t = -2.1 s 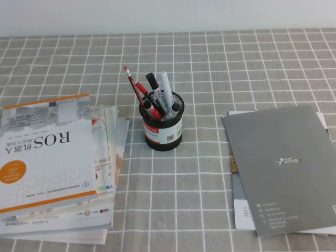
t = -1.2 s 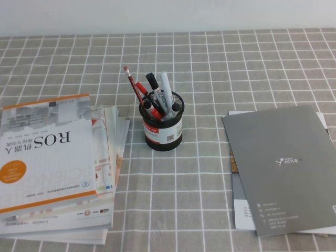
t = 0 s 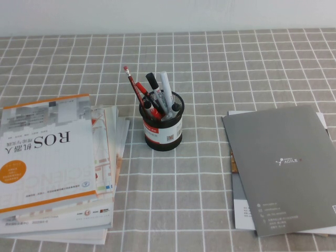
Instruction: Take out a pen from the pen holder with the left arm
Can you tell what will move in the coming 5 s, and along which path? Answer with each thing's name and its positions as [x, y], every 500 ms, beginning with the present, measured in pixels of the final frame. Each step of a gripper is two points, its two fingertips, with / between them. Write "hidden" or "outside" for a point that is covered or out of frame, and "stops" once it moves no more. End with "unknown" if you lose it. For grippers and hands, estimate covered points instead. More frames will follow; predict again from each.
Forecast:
black robot gripper: outside [48, 139]/[44, 100] [123, 108]/[118, 90] [142, 85]/[145, 73] [149, 81]/[149, 72] [151, 77]/[148, 70] [151, 71]/[148, 61] [147, 71]/[144, 60] [135, 81]/[134, 72] [124, 91]/[125, 84] [126, 85]/[127, 78]

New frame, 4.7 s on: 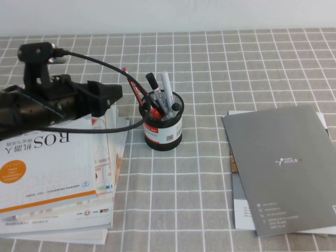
red pencil with eraser: [143, 106] [143, 106] [143, 105] [141, 99] [110, 93] [74, 108] [93, 161] [116, 187] [124, 188] [121, 191] [125, 191]
black robot gripper: [120, 95]/[121, 88] [131, 78]/[132, 71] [133, 77]/[134, 70] [132, 68]/[134, 61] [104, 54]/[108, 41] [81, 67]/[87, 46] [117, 117]/[122, 102] [132, 139]/[143, 122] [133, 143]/[147, 123] [133, 150]/[149, 131] [125, 141]/[136, 122]

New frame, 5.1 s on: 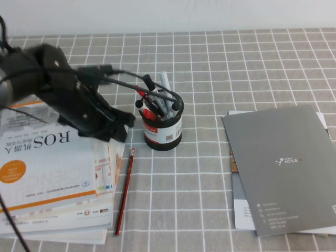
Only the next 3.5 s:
black robot gripper: [123, 140]/[133, 120] [75, 130]/[78, 120] [30, 199]/[34, 188] [20, 224]/[24, 212] outside outside outside outside

